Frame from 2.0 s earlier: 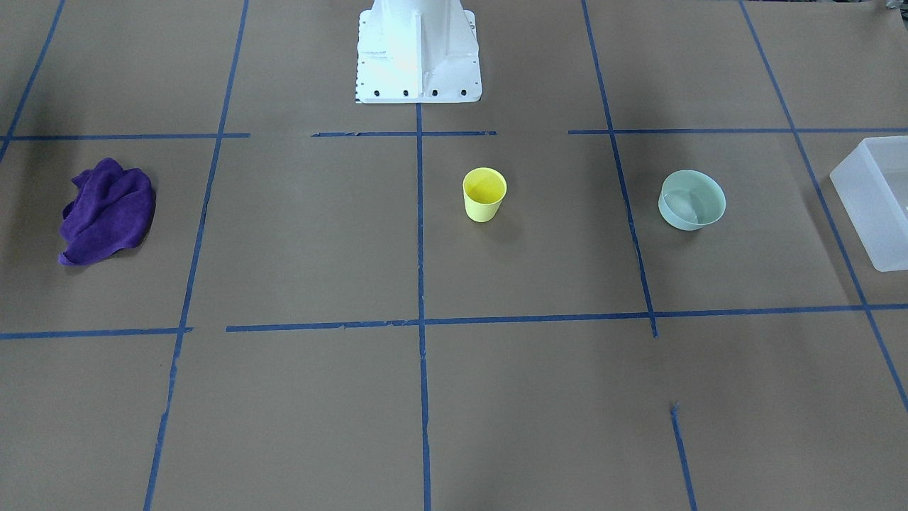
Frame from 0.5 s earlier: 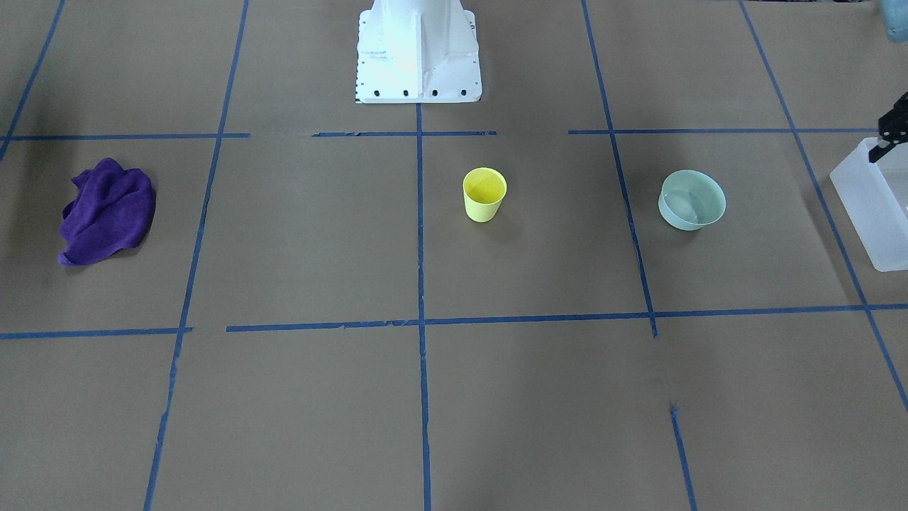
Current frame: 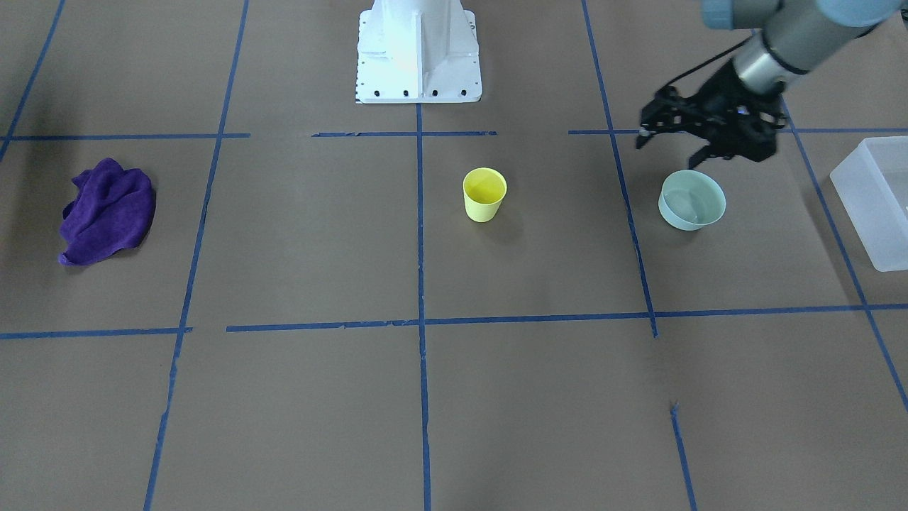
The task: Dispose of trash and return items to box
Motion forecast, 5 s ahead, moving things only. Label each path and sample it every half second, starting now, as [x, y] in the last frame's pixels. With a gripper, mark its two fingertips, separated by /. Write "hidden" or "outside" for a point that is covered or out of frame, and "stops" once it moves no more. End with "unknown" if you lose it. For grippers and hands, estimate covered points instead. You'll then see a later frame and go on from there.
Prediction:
yellow cup: [484, 194] [484, 194] [484, 194] [484, 194] [484, 194] [501, 192] [528, 187] [555, 183] [681, 186] [858, 192] [903, 198]
robot's left gripper: [693, 165]/[644, 145] [579, 162]/[532, 152] [550, 177]/[504, 170] [532, 180]/[486, 175] [528, 187]/[484, 183] [518, 193]/[486, 190] [496, 177]/[494, 176] [555, 178]/[554, 177] [720, 174]/[717, 174] [907, 187]/[904, 186] outside

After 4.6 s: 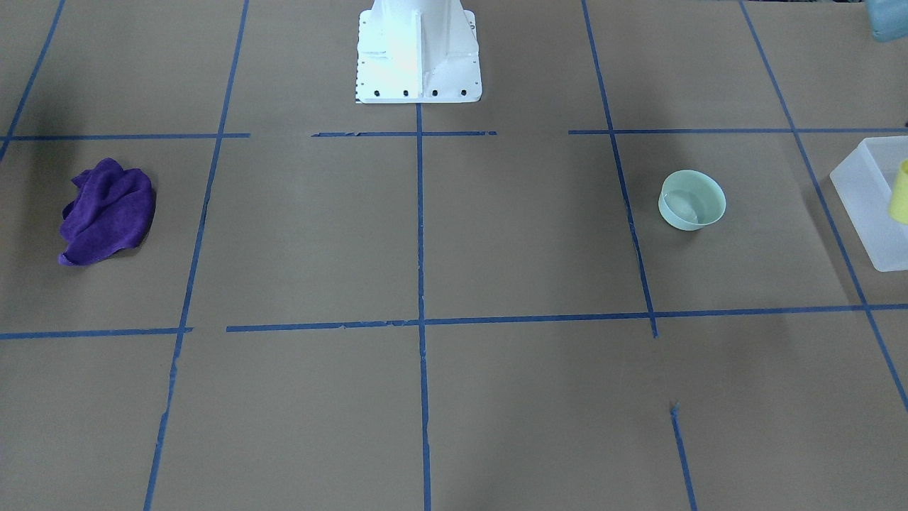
purple cloth: [108, 213] [108, 213] [108, 213] [108, 213] [108, 213] [108, 213] [99, 213] [70, 212] [40, 212] hidden hidden
robot's left gripper: outside outside outside outside outside [849, 202]/[808, 187] [801, 207]/[760, 197] [769, 203]/[728, 196] [755, 202]/[714, 194] stops
robot's right gripper: outside outside outside outside [40, 170]/outside [122, 182]/[73, 189] [110, 187]/[78, 189] [89, 177]/[88, 177] outside outside outside

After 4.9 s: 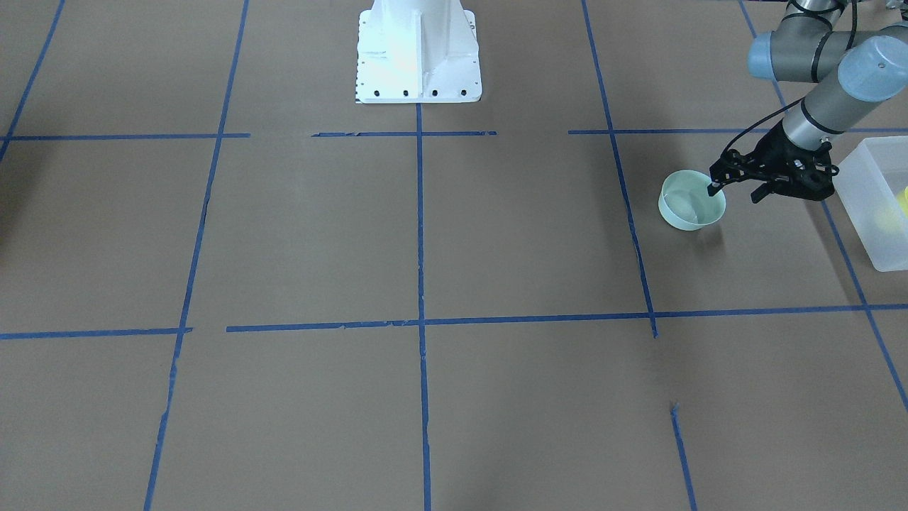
pale green bowl: [691, 200] [691, 200] [691, 200] [685, 198] [713, 191] [782, 180] [851, 169] hidden hidden hidden hidden
robot's left gripper: [751, 201]/[710, 194] [750, 201]/[709, 194] [728, 205]/[689, 198] [711, 206]/[689, 202] [700, 203]/[698, 203] [730, 181]/[728, 180] [863, 179]/[861, 179] outside outside outside outside

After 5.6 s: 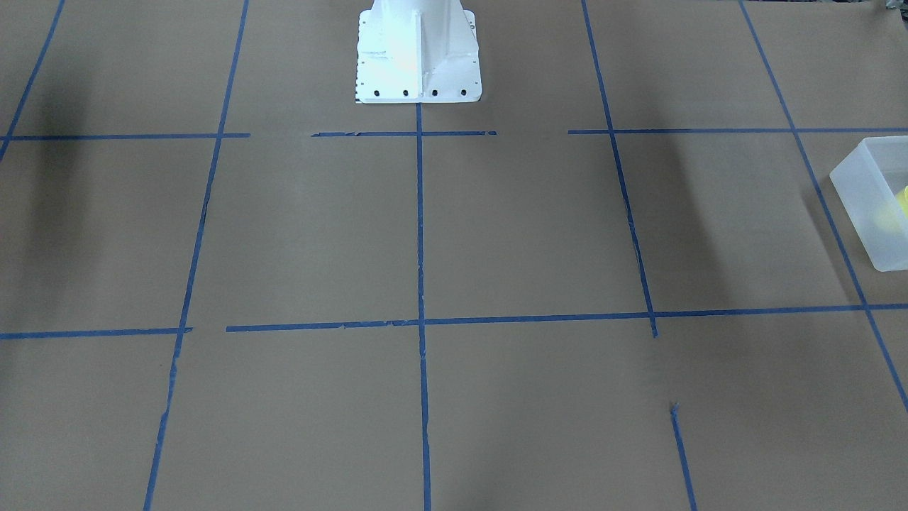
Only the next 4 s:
robot's left gripper: outside outside outside/[880, 147] outside/[875, 147] stops

